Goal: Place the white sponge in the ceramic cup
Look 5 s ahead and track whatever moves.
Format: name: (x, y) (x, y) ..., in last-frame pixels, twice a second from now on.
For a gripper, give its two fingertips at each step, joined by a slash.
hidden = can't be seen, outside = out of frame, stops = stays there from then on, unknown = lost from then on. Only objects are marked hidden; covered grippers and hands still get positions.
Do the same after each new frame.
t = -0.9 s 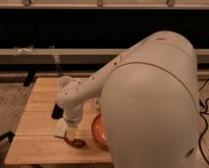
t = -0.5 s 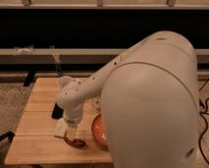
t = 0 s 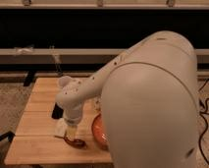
robot's right gripper: (71, 140)/(76, 119) (71, 140)/(76, 119) (71, 141)/(76, 119) (68, 139)/(74, 118) (63, 136)/(70, 115) (60, 134)/(69, 115) (57, 134)/(66, 116) (58, 131)/(63, 120) (62, 126)/(62, 125) (65, 124)/(65, 123) (65, 120)/(66, 119)

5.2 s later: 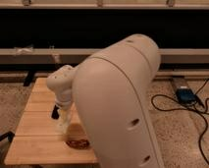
white sponge: (64, 125) (67, 105) (65, 95) (63, 90) (63, 90) (63, 86) (64, 81) (65, 75) (65, 77) (66, 80) (66, 82)
robot's right gripper: (65, 116)/(66, 115) (68, 98)/(69, 97) (67, 86)/(67, 85) (66, 81)/(66, 80) (65, 82)/(66, 80) (67, 78)/(68, 76) (70, 71)/(70, 70) (66, 67)/(66, 66) (65, 69)/(65, 68) (67, 74)/(68, 70) (65, 81)/(69, 66)

